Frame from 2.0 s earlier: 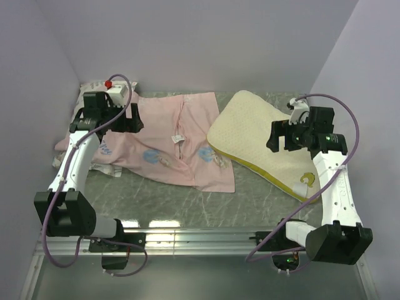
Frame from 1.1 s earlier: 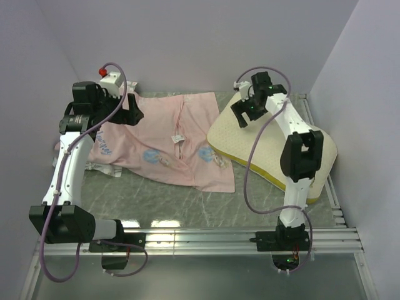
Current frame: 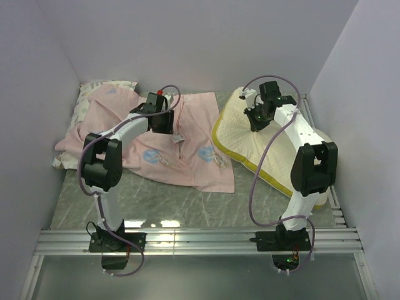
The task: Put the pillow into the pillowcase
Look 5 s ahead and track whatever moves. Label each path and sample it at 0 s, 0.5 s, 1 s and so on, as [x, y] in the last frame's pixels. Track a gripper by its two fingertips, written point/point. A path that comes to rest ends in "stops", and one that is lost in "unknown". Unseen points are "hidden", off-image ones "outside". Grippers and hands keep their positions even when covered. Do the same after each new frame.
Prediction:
cream pillow with yellow edge: [274, 148] [274, 148] [264, 154] [250, 167] [242, 180] [238, 170] [240, 188] [233, 180] [230, 172] [225, 145] [222, 139]
pink pillowcase: [153, 137] [153, 137] [151, 141] [148, 149] [145, 159] [145, 160] [144, 159] [144, 160] [143, 158] [139, 149] [138, 147]
robot's left gripper: [166, 132]/[173, 133] [171, 132]/[178, 133] [176, 136]/[177, 136] [173, 153]/[173, 153] [170, 149]/[170, 149] [165, 151]/[165, 151] [161, 154]/[161, 154] [163, 157]/[163, 157] [167, 161]/[167, 161] [172, 171]/[172, 171] [178, 155]/[178, 155]
robot's right gripper: [253, 130]/[253, 130] [252, 132]/[252, 132] [242, 137]/[242, 137] [221, 167]/[221, 167] [216, 183]/[216, 183] [216, 162]/[216, 162] [218, 194]/[218, 194] [207, 180]/[207, 180] [201, 170]/[201, 170] [201, 153]/[201, 153] [194, 141]/[194, 141]

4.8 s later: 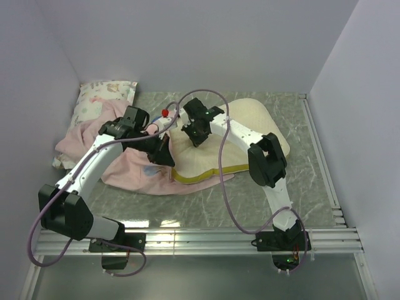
cream pillow with yellow edge: [224, 140] [218, 137] [216, 137] [216, 137] [216, 134] [217, 137] [217, 138] [217, 138] [214, 148] [210, 158] [210, 161]
pink pillowcase: [138, 148] [138, 145] [138, 145] [138, 145] [135, 141] [136, 145] [136, 149] [136, 151] [137, 159] [139, 169] [142, 173]
robot's left gripper: [175, 165]/[175, 165] [178, 135]/[180, 137] [150, 147]/[161, 155] [162, 171]/[168, 179] [172, 173]/[172, 173] [184, 158]/[184, 158] [150, 115]/[160, 119] [150, 109]/[162, 111] [148, 106]/[160, 108] [150, 136]/[162, 138] [154, 134]/[163, 134]
robot's right gripper: [196, 145]/[196, 145] [190, 138]/[190, 138] [196, 142]/[206, 136] [194, 172]/[202, 163] [188, 160]/[191, 158] [180, 154]/[181, 154] [192, 177]/[196, 175] [182, 116]/[197, 109] [184, 138]/[190, 134] [184, 153]/[187, 151] [186, 155]/[188, 154]

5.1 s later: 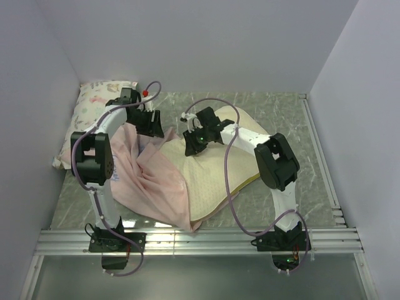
cream pillow with yellow edge: [210, 162] [211, 163] [211, 164] [212, 165] [212, 165] [212, 165] [212, 165] [220, 170] [228, 166] [246, 154] [248, 154]
pink pillowcase: [142, 174] [142, 174] [142, 175] [143, 175] [143, 175] [143, 175] [143, 175] [143, 169] [150, 157] [169, 140] [170, 138]
robot's left gripper: [155, 136]/[164, 136] [165, 139]/[169, 139] [171, 134]/[171, 134] [157, 136]/[168, 136] [157, 143]/[168, 141] [161, 142]/[172, 141] [171, 138]/[171, 138] [209, 124]/[209, 124] [192, 103]/[203, 100] [143, 122]/[158, 127] [174, 154]/[183, 164]
robot's right gripper: [186, 155]/[188, 154] [187, 156]/[188, 155] [188, 157]/[188, 157] [188, 158]/[188, 158] [188, 158]/[188, 158] [188, 158]/[188, 158] [188, 158]/[188, 158] [192, 156]/[192, 156] [206, 144]/[206, 144] [234, 128]/[236, 128] [230, 148]/[238, 146]

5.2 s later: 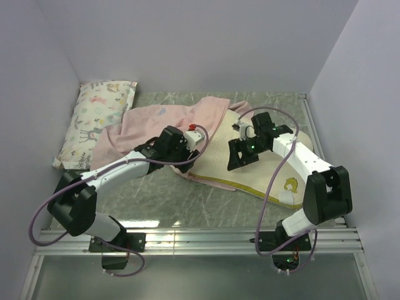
cream pillow with yellow edge: [248, 154] [248, 154] [248, 155] [248, 155] [245, 156] [239, 160] [227, 162] [223, 162] [219, 162] [216, 166] [209, 171]
pink pillowcase: [170, 137] [170, 137] [170, 137] [170, 137] [169, 137] [165, 140] [156, 149] [155, 152] [154, 155] [153, 154] [152, 149]
robot's left gripper: [183, 156]/[192, 165] [185, 161]/[195, 172] [179, 161]/[193, 171] [178, 164]/[191, 173] [182, 168]/[183, 168] [205, 177]/[205, 177] [191, 188]/[193, 195] [184, 109]/[196, 117] [183, 114]/[197, 120] [193, 121]/[193, 121] [212, 124]/[212, 124]
robot's right gripper: [228, 169]/[238, 165] [222, 180]/[233, 174] [227, 176]/[238, 160] [230, 172]/[230, 172] [225, 173]/[225, 173] [207, 169]/[207, 169] [200, 179]/[209, 173] [224, 125]/[239, 119] [220, 136]/[232, 130] [222, 136]/[222, 136] [213, 142]/[213, 142]

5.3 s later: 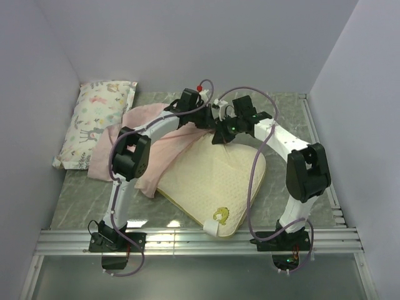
cream pillow with yellow edge: [205, 175] [205, 169] [209, 169] [209, 169] [210, 160] [207, 149] [207, 148] [206, 152] [207, 165] [209, 173] [209, 173]
pink pillowcase: [151, 145] [169, 131] [170, 129] [170, 129] [172, 132] [173, 129] [174, 128] [175, 131] [177, 136] [183, 136] [184, 135]
robot's left gripper: [219, 129]/[219, 129] [228, 129]/[234, 128] [137, 103]/[152, 100] [106, 134]/[121, 128] [113, 152]/[128, 152] [145, 156]/[160, 158] [162, 156]/[174, 157] [190, 174]/[190, 174] [184, 194]/[183, 204] [163, 149]/[169, 156] [199, 126]/[207, 138]
robot's right gripper: [212, 142]/[212, 142] [222, 139]/[222, 139] [208, 143]/[221, 132] [176, 187]/[187, 171] [185, 174]/[185, 174] [189, 135]/[189, 135] [190, 131]/[190, 131] [183, 126]/[183, 126] [173, 170]/[173, 170] [179, 164]/[189, 158] [238, 139]/[251, 136]

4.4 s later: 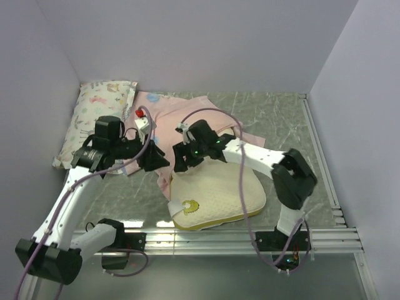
cream pillow with yellow edge: [209, 173] [209, 173] [209, 173] [205, 171] [192, 154] [182, 133] [182, 155] [181, 157] [181, 157] [179, 154] [186, 155]
pink pillowcase: [182, 136] [184, 135] [184, 134] [187, 133] [204, 130] [212, 128] [217, 135] [216, 136] [216, 136] [215, 136] [221, 138]
robot's left gripper: [165, 155]/[170, 164] [189, 130]/[198, 142] [220, 144]/[228, 161] [216, 159]/[217, 160] [192, 131]/[192, 131] [193, 131]/[193, 131] [193, 153]/[198, 153] [173, 145]/[182, 157] [163, 172]/[169, 188] [170, 176]/[170, 176] [172, 174]/[172, 174]
robot's right gripper: [175, 170]/[185, 164] [232, 132]/[245, 129] [240, 134]/[250, 132] [242, 149]/[242, 149] [238, 175]/[238, 175] [210, 179]/[210, 179] [214, 189]/[219, 186] [221, 158]/[227, 154] [214, 154]/[216, 153] [203, 159]/[203, 159] [186, 163]/[186, 163]

